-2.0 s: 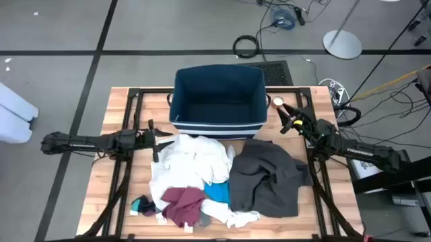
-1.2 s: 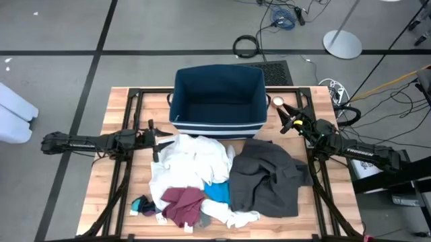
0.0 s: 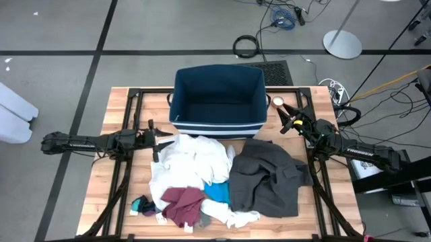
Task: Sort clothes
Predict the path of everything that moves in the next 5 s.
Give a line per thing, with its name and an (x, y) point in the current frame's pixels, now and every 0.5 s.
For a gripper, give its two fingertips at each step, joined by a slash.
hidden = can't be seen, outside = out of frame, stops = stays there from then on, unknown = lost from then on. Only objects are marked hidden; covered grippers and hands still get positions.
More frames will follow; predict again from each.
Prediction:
robot's left gripper: (174, 135)/(175, 142) (174, 135)/(175, 142) (174, 135)/(175, 142) (174, 135)/(175, 142) (174, 135)/(175, 142) (174, 133)/(175, 140) (174, 132)/(174, 137) (173, 130)/(174, 135) (169, 132)/(170, 139) (182, 153)/(182, 159) (191, 163)/(190, 168)
robot's right gripper: (277, 108)/(282, 104) (277, 108)/(282, 104) (277, 108)/(282, 104) (277, 108)/(282, 104) (277, 108)/(282, 104) (276, 110)/(281, 106) (276, 110)/(281, 105) (272, 118)/(275, 111) (271, 126)/(272, 118) (274, 133)/(273, 124) (259, 152)/(256, 142)

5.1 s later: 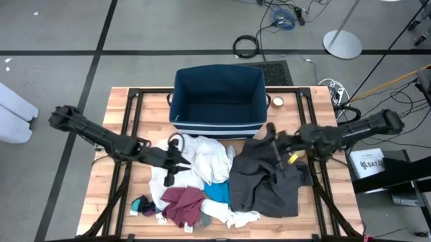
white shirt: (189, 167) (189, 167) (189, 167) (190, 166) (190, 166) (197, 160) (217, 143) (218, 150) (217, 190) (213, 189) (211, 189)
robot's left gripper: (191, 164)/(191, 169) (189, 162)/(189, 171) (188, 151)/(189, 163) (189, 155)/(189, 166) (192, 158)/(192, 159) (191, 136)/(191, 136) (173, 111)/(173, 111) (173, 145)/(173, 145) (178, 188)/(178, 188) (188, 169)/(188, 169) (192, 167)/(192, 167)
robot's right gripper: (253, 159)/(250, 148) (233, 165)/(232, 155) (222, 167)/(222, 158) (221, 170)/(222, 161) (224, 163)/(224, 163) (241, 141)/(241, 141) (277, 111)/(277, 111) (267, 150)/(267, 150) (256, 180)/(256, 180) (249, 173)/(249, 173) (258, 176)/(258, 174)

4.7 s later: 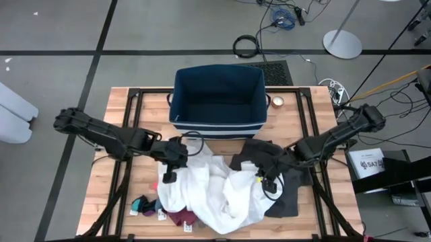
white shirt: (211, 189) (211, 189) (211, 189) (211, 189) (208, 188) (203, 186) (202, 186) (201, 186) stops
robot's left gripper: (187, 166)/(187, 166) (192, 167)/(192, 168) (193, 166)/(193, 167) (193, 166)/(193, 167) (193, 166)/(193, 166) (190, 162)/(190, 163) (192, 163)/(192, 164) (189, 165)/(188, 169) (188, 158)/(185, 165) (187, 161)/(183, 168) (188, 164)/(184, 171)
robot's right gripper: (257, 175)/(257, 175) (257, 175)/(257, 168) (254, 172)/(254, 160) (251, 172)/(251, 171) (223, 164)/(223, 164) (206, 160)/(206, 160) (201, 164)/(201, 164) (198, 162)/(198, 162) (194, 170)/(193, 168) (193, 175)/(190, 166) (195, 176)/(191, 166)

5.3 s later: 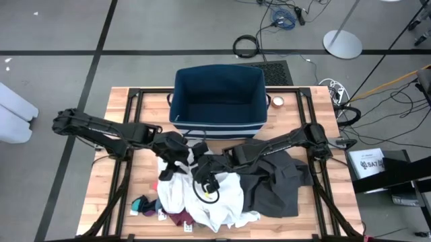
white shirt: (200, 188) (200, 188) (201, 187) (199, 174) (196, 152) (193, 130) (192, 108) (189, 120) (191, 117) (195, 81) (199, 46)
robot's left gripper: (189, 167)/(186, 174) (194, 169)/(193, 175) (195, 170)/(195, 171) (193, 162)/(193, 162) (193, 142)/(193, 142) (185, 78)/(185, 78) (163, 56)/(163, 56) (176, 65)/(176, 65) (163, 58)/(163, 58) (150, 4)/(150, 4) outside
robot's right gripper: (193, 175)/(190, 165) (198, 173)/(195, 164) (207, 173)/(204, 163) (226, 158)/(225, 148) (244, 148)/(245, 137) (249, 155)/(251, 145) (219, 149)/(223, 139) (199, 163)/(199, 152) (206, 135)/(206, 135) (243, 51)/(243, 51) (221, 8)/(221, 8)

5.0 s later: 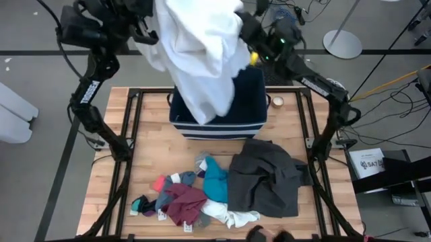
white shirt: (199, 46) (197, 56) (195, 66) (201, 76) (211, 85) (221, 94) (224, 100) (223, 102) (221, 104) stops
robot's left gripper: outside outside (178, 1)/(178, 1) (211, 14)/(211, 14) (220, 11)/(220, 11) (227, 73)/(227, 73) (212, 103)/(212, 103) (214, 126)/(214, 126) (208, 100)/(208, 102) (202, 87)/(203, 95) (193, 133)/(190, 143)
robot's right gripper: (221, 8)/(221, 8) (226, 44)/(226, 44) (222, 80)/(222, 80) (232, 100)/(232, 98) (259, 96)/(262, 86) (286, 88)/(290, 79) (285, 98)/(288, 89) (281, 98)/(284, 88) (280, 96)/(283, 87) (279, 95)/(282, 86) (265, 126)/(265, 117)

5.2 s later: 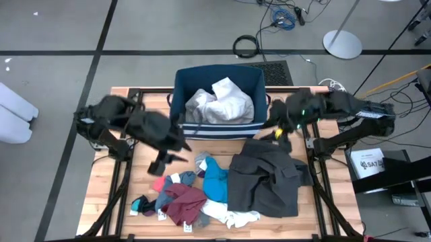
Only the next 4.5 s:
dark gray garment: (267, 179) (267, 179) (267, 179) (267, 179) (267, 179) (267, 179) (267, 179) (266, 179) (260, 177) (244, 170)
robot's left gripper: (191, 153)/(187, 163) (189, 197)/(184, 208) (218, 228)/(212, 239) (245, 213)/(241, 223) (232, 193)/(229, 202) (208, 170)/(207, 180) (195, 171)/(193, 180) (195, 175)/(192, 184) stops
robot's right gripper: (259, 141)/(259, 131) (248, 193)/(247, 183) (239, 196)/(239, 186) (247, 190)/(248, 180) (254, 184)/(254, 174) (254, 175)/(254, 165) (238, 182)/(239, 173) (239, 182)/(240, 174) (241, 168)/(241, 168) (247, 155)/(247, 155)

